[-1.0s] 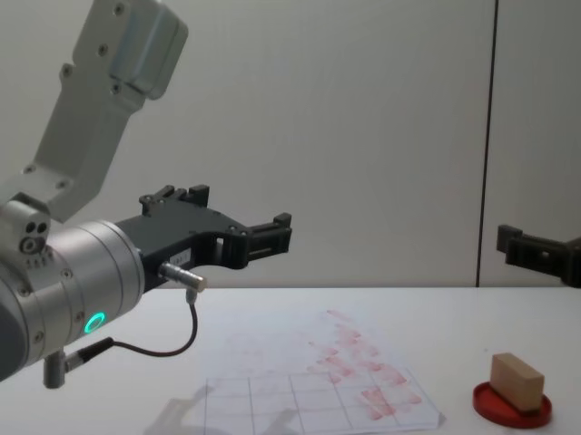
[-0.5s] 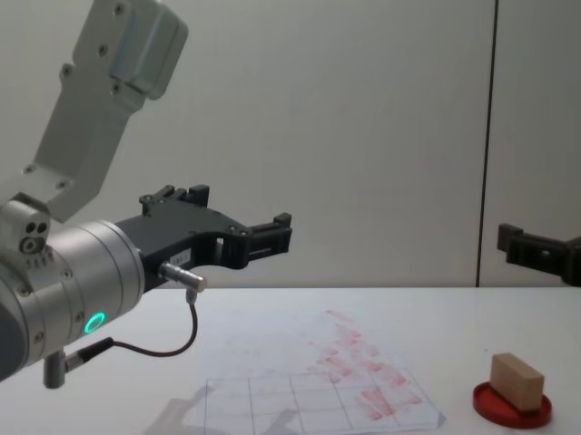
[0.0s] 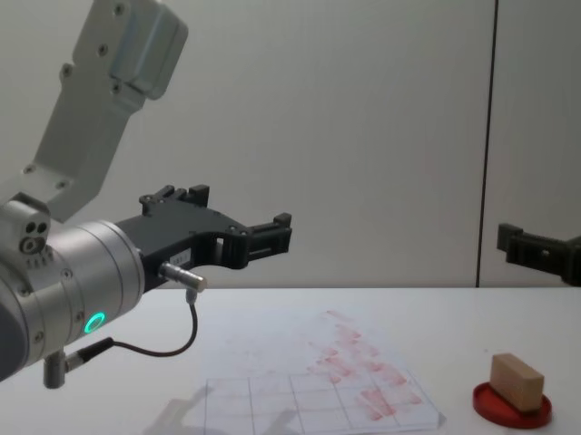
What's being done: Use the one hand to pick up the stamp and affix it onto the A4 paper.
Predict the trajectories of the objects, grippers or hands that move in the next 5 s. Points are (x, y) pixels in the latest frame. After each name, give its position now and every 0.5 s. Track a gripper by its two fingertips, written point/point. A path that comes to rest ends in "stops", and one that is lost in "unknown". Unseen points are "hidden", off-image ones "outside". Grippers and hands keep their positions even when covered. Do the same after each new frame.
wooden block stamp: (517, 382) (517, 382) (517, 382) (517, 382) (517, 382) (517, 386) (518, 389) (498, 343) (430, 327) (374, 345) (352, 369)
right gripper: (505, 237)/(579, 233) (508, 242)/(579, 237) (514, 289)/(579, 282) (490, 339)/(568, 330) (487, 362)/(536, 357) (501, 376)/(528, 372) (503, 380)/(529, 376) (484, 335)/(511, 332) (416, 319)/(442, 315) (361, 338)/(386, 333) (339, 363)/(363, 357)

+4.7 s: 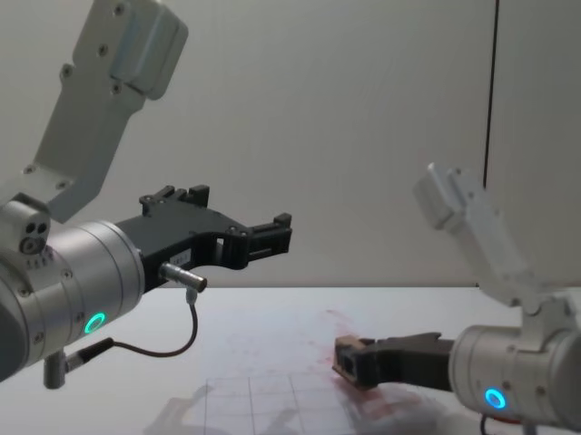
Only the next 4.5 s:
wooden block stamp: (355, 362) (349, 373) (347, 377) (348, 367) (353, 323) (368, 235) (441, 271) (504, 310) (519, 357) (511, 376)
round red ink pad: (508, 400) (508, 408) (508, 412) (510, 404) (511, 397) (508, 401) stops
right gripper: (342, 355)/(367, 350) (337, 368)/(361, 361) (334, 375)/(358, 368) (335, 368)/(360, 362) (341, 324)/(366, 318) (355, 236)/(381, 230) (427, 271)/(454, 266) (488, 310)/(517, 306) (500, 353)/(533, 347) (479, 357)/(526, 349)

